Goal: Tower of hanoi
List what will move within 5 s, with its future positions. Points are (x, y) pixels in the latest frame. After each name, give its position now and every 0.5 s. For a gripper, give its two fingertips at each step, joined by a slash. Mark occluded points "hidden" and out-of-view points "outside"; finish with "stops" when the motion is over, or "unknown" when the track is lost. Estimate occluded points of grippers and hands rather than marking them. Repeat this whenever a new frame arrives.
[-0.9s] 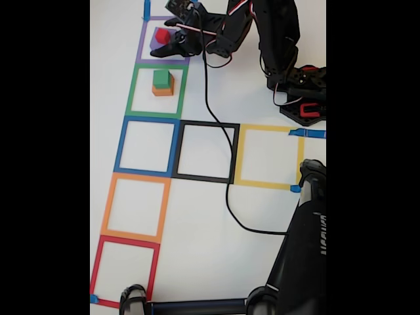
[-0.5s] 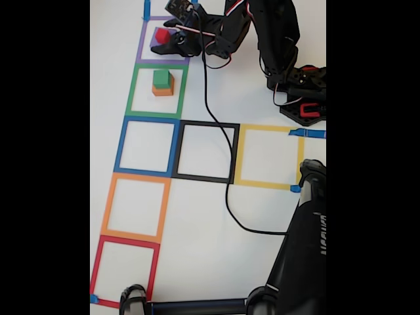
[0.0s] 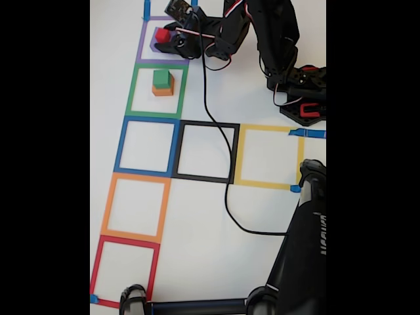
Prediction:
small red cube: (163, 36) (161, 35) (156, 34) (146, 23) (143, 8) (161, 35) (149, 62) (157, 69) (156, 70) (157, 72) (158, 73)
black robot gripper: (154, 45)/(163, 28) (156, 43)/(163, 29) (151, 41)/(158, 28) (142, 31)/(149, 17) (142, 18)/(146, 3) (159, 45)/(165, 28) (146, 71)/(151, 54) (154, 79)/(159, 62) (154, 80)/(159, 63) stops

